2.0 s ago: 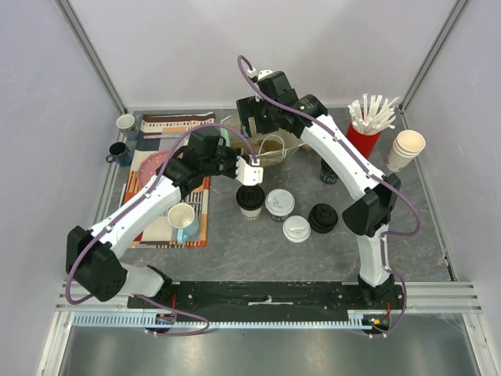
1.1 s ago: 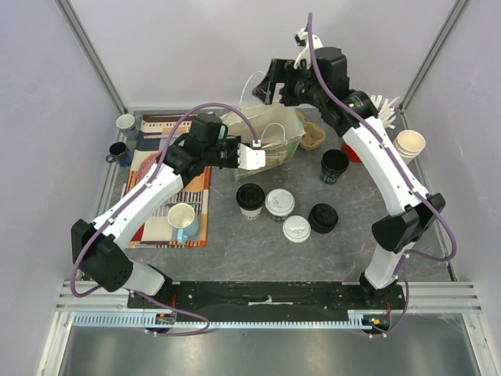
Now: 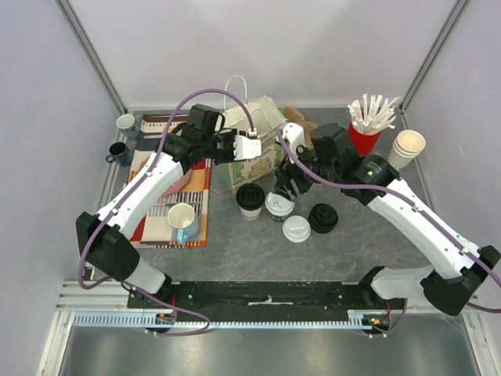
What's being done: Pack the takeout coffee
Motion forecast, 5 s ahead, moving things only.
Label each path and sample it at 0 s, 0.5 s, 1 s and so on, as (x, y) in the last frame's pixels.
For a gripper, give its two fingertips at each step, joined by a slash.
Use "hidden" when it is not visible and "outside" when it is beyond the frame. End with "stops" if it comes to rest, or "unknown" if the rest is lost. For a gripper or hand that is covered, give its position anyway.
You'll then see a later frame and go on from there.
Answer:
white cup with black lid: (250, 201) (250, 201) (250, 201) (250, 201) (250, 201) (251, 201) (251, 200) (247, 195) (251, 195) (280, 187) (316, 165)
robot's left gripper: (240, 146)/(241, 155) (227, 138)/(233, 164) (204, 148)/(220, 166) (203, 149)/(219, 166) (204, 150)/(219, 166) (204, 150)/(219, 166) (205, 151)/(220, 167) (208, 147)/(221, 163) (218, 137)/(230, 154) (236, 134)/(246, 152) (237, 148)/(242, 160)
robot's right gripper: (272, 190)/(284, 174) (255, 202)/(258, 183) (250, 216)/(250, 197) (253, 215)/(252, 199) (251, 212)/(250, 197) (250, 207)/(249, 200) (252, 207)/(251, 206) (250, 204)/(250, 204) (258, 198)/(258, 198) (289, 187)/(289, 186) (322, 164)/(322, 164)

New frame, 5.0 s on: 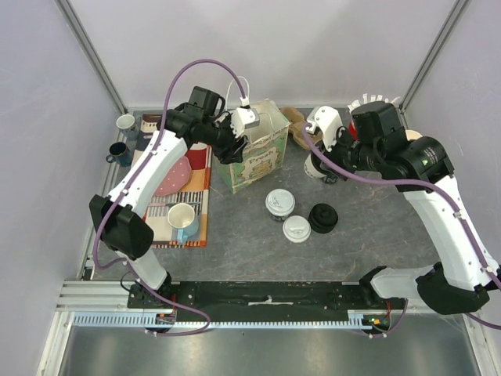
green paper bag with handles: (250, 146) (244, 152) (234, 179) (242, 200) (241, 202) (246, 207) stops
white cup with black lid: (317, 164) (316, 153) (307, 141) (297, 137) (290, 135) (284, 134) (270, 136) (255, 165) (250, 175) (250, 184) (252, 196)
black cup with white lid: (279, 204) (279, 204) (281, 206) (291, 215) (289, 217) (293, 222) stops
white plastic lid: (297, 229) (297, 229) (297, 230) (304, 239) (307, 242) (312, 244) stops
robot's left gripper: (237, 148)/(242, 160) (237, 157)/(237, 157) (227, 186)/(227, 186) (222, 212)/(222, 212) (221, 215)/(221, 215) (225, 215)/(229, 234) (216, 179)/(227, 205) (199, 173)/(217, 189) (207, 184)/(219, 196) (216, 192)/(216, 192) (219, 196)/(219, 196)
robot's right gripper: (322, 164)/(322, 164) (321, 154)/(321, 154) (313, 142)/(313, 141) (304, 139)/(304, 139) (299, 136)/(299, 136) (294, 138)/(294, 137) (278, 140)/(278, 139) (264, 171)/(264, 171) (255, 177)/(255, 177) (258, 194)/(258, 194) (260, 208)/(260, 208)

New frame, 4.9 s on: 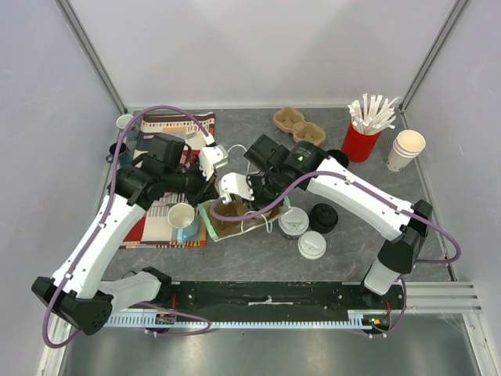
robot's right gripper: (261, 207)/(260, 207) (257, 203)/(257, 202) (254, 201)/(254, 201) (257, 202)/(257, 200) (258, 208)/(257, 201) (261, 210)/(259, 198) (262, 208)/(261, 192) (250, 209)/(250, 187) (238, 201)/(241, 178) (234, 190)/(240, 167) (235, 170)/(244, 150)

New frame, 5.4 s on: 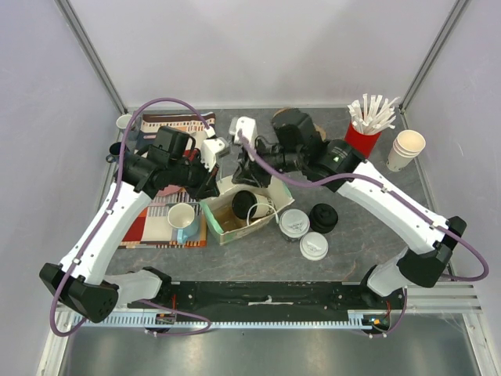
robot's right gripper: (232, 180)/(233, 177) (235, 205)/(235, 205) (239, 209)/(239, 209) (239, 210)/(239, 210) (251, 206)/(251, 206) (261, 194)/(261, 194) (271, 183)/(271, 183) (267, 186)/(267, 186) (250, 178)/(253, 172) (283, 175)/(293, 150) (309, 243)/(308, 223)

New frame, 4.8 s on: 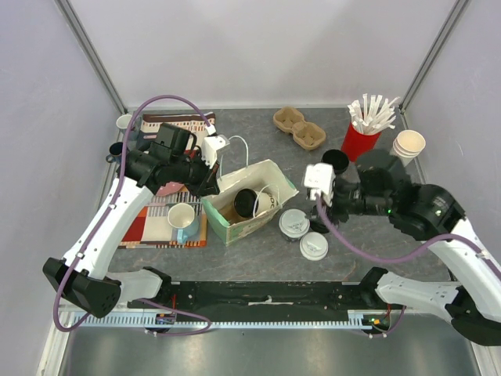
white cup with black lid: (254, 203) (254, 203) (254, 203) (254, 203) (254, 203) (253, 201) (251, 197) (247, 195) (247, 202) stops
black cup with white lid: (294, 225) (294, 225) (294, 225) (294, 225) (293, 233) stops
white plastic lid: (314, 246) (314, 246) (314, 246) (314, 246) (317, 247) (323, 250) stops
robot's left gripper: (219, 191)/(219, 191) (219, 191)/(219, 191) (219, 192)/(219, 192) (219, 192)/(219, 192) (219, 192)/(219, 192) (218, 192)/(218, 192) (218, 192)/(218, 192) (218, 192)/(218, 192) (218, 194)/(218, 194) (213, 185)/(224, 194) (207, 163)/(223, 178)
robot's right gripper: (305, 216)/(308, 194) (297, 240)/(295, 222) (295, 240)/(292, 225) (296, 237)/(294, 229) (299, 235)/(299, 235) (298, 238)/(297, 225) (286, 249)/(289, 226) (289, 248)/(292, 223) (280, 230)/(294, 209) (281, 225)/(298, 209) (284, 215)/(302, 201)

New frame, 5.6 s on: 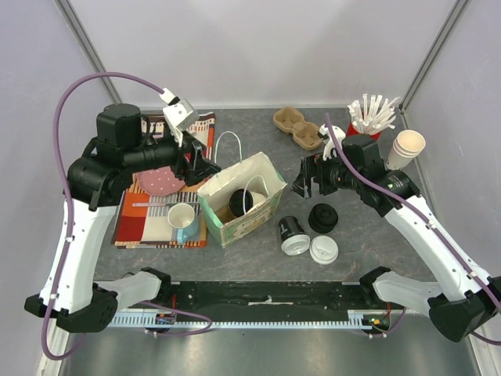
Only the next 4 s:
black cup with white lid: (293, 236) (293, 236) (293, 236) (293, 236) (293, 236) (293, 235) (294, 222) (299, 185) (285, 148)
robot's left gripper: (207, 147)/(221, 167) (248, 152)/(253, 178) (327, 218)/(326, 243) (311, 234)/(313, 258) (300, 231)/(302, 253) (296, 230)/(298, 242) (299, 234)/(300, 239) (312, 201)/(313, 205) (286, 136)/(288, 140)
robot's right gripper: (291, 187)/(313, 180) (302, 164)/(327, 163) (348, 144)/(375, 153) (357, 153)/(386, 159) (356, 158)/(385, 162) (353, 160)/(381, 164) (352, 159)/(380, 163) (361, 118)/(391, 122) (344, 81)/(361, 83)

